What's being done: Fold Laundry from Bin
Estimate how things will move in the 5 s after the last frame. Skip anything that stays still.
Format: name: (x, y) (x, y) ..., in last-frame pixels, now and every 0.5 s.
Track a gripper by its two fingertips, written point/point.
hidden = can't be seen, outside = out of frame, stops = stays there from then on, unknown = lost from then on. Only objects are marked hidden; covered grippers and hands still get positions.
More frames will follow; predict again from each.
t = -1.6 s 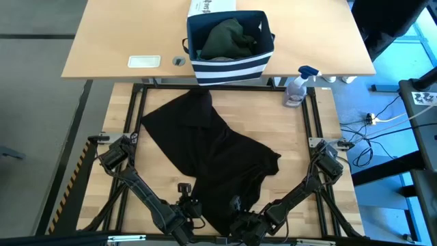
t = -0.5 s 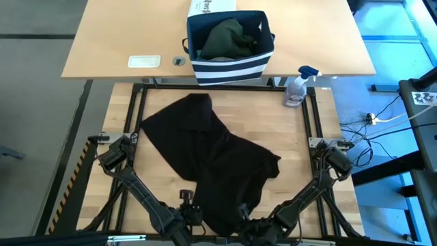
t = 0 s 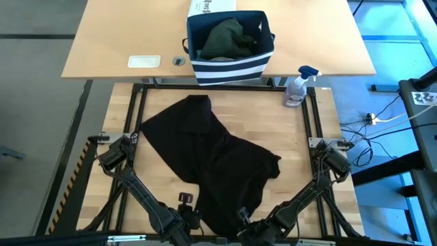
black t-shirt: (211, 160) (211, 160) (212, 160) (213, 159) (215, 158) (219, 158) (225, 157) (231, 156) (231, 163) (230, 169) (230, 175)
robot's left gripper: (191, 212)/(190, 216) (191, 191)/(191, 195) (194, 175)/(194, 177) (193, 147)/(193, 149) (192, 144)/(192, 146) (184, 147)/(185, 149) (184, 145)/(185, 147) (190, 126)/(191, 127) (184, 146)/(185, 147) (176, 162)/(177, 163) (181, 177)/(182, 178)
robot's right gripper: (237, 238)/(235, 232) (240, 224)/(238, 214) (245, 191)/(246, 182) (248, 169)/(250, 163) (259, 167)/(263, 162) (277, 164)/(281, 159) (266, 165)/(269, 160) (253, 159)/(255, 153) (250, 163)/(251, 157) (255, 180)/(256, 175) (268, 191)/(269, 185)

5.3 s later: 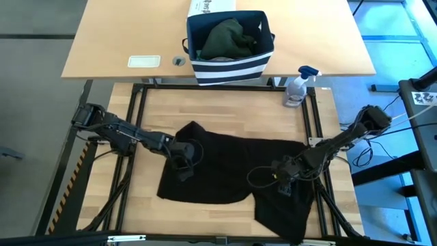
robot's left gripper: (188, 171)/(188, 172) (194, 133)/(195, 135) (192, 124)/(193, 125) (199, 119)/(199, 121) (193, 119)/(193, 120) (192, 120)/(193, 121) (196, 132)/(196, 135) (197, 131)/(196, 137) (200, 137)/(196, 144) (202, 143)/(197, 148) (201, 137)/(196, 142)
robot's right gripper: (276, 184)/(277, 177) (263, 167)/(264, 160) (237, 149)/(237, 141) (221, 153)/(220, 144) (221, 150)/(221, 141) (220, 145)/(220, 144) (208, 137)/(208, 137) (202, 144)/(202, 144) (199, 145)/(199, 145) stops

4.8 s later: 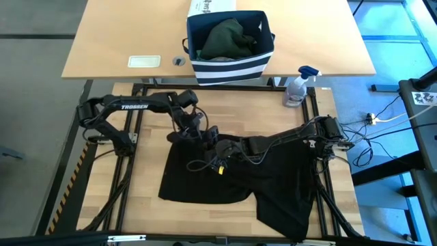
robot's left gripper: (201, 141)/(196, 146) (202, 139)/(196, 144) (201, 145)/(195, 149) (197, 146)/(197, 146) (191, 143)/(191, 143) (186, 152)/(186, 152) (165, 169)/(165, 170) (160, 180)/(160, 180) (162, 180)/(162, 180) (167, 181)/(167, 181) (166, 182)/(166, 182)
robot's right gripper: (199, 147)/(199, 147) (199, 147)/(199, 147) (197, 147)/(197, 147) (198, 146)/(198, 146) (200, 149)/(200, 145) (202, 151)/(202, 145) (206, 152)/(206, 146) (214, 162)/(213, 156) (230, 185)/(229, 179) (241, 192)/(241, 185) (245, 190)/(245, 184)

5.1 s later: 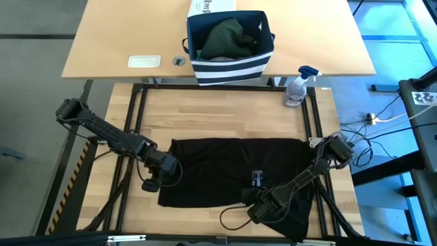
black t-shirt: (241, 180) (243, 181) (243, 182) (242, 185) (241, 186) (241, 186) (241, 187) (241, 187) (241, 187) (239, 188) (238, 190)
robot's left gripper: (166, 182)/(166, 182) (166, 182)/(166, 182) (165, 184)/(165, 184) (163, 182)/(163, 182) (161, 183)/(161, 183) (159, 180)/(159, 180) (159, 173)/(159, 173) (158, 174)/(158, 174) (158, 174)/(158, 174) (153, 181)/(153, 181) (153, 207)/(153, 207)
robot's right gripper: (245, 190)/(245, 184) (248, 190)/(248, 184) (247, 188)/(247, 187) (249, 190)/(249, 189) (251, 195)/(252, 190) (252, 191)/(252, 190) (253, 194)/(253, 189) (250, 196)/(251, 192) (251, 193)/(251, 190) (254, 196)/(254, 196) (258, 205)/(258, 205)

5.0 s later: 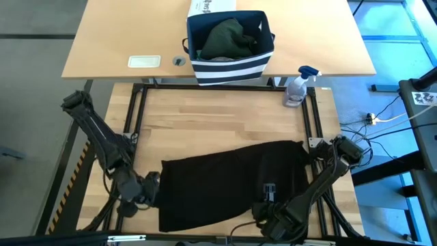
robot's left gripper: (153, 207)/(153, 207) (148, 212)/(148, 212) (143, 211)/(141, 216) (156, 176)/(156, 180) (168, 172)/(167, 175) (179, 175)/(179, 179) (181, 165)/(181, 169) (178, 164)/(178, 166) (172, 161)/(172, 164) (165, 154)/(165, 157) (164, 158)/(164, 161)
robot's right gripper: (258, 205)/(258, 205) (256, 209)/(256, 206) (254, 219)/(253, 209) (241, 196)/(241, 186) (223, 179)/(223, 170) (235, 179)/(235, 170) (260, 167)/(263, 159) (269, 160)/(273, 154) (274, 160)/(277, 153) (264, 156)/(268, 148) (229, 161)/(230, 152)

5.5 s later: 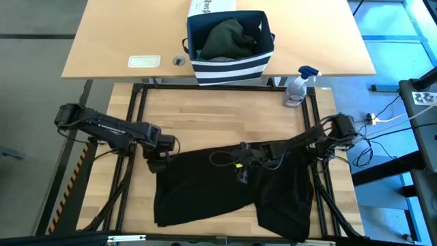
black t-shirt: (236, 186) (238, 187) (239, 188) (240, 189) (240, 189) (240, 189) (239, 184) (236, 174) (233, 160) stops
robot's left gripper: (152, 164)/(153, 166) (154, 164)/(155, 166) (159, 158)/(160, 160) (167, 157)/(168, 160) (177, 154)/(177, 155) (185, 160)/(185, 161) (176, 158)/(176, 159) (172, 153)/(172, 154) (167, 144)/(167, 144) (159, 141)/(160, 142) (166, 145)/(166, 146)
robot's right gripper: (230, 170)/(231, 163) (236, 171)/(237, 163) (244, 184)/(244, 176) (237, 178)/(237, 169) (231, 163)/(232, 155) (263, 159)/(267, 153) (287, 156)/(288, 155) (279, 140)/(280, 139) (267, 126)/(268, 126) (239, 131)/(239, 131) (224, 159)/(224, 158)

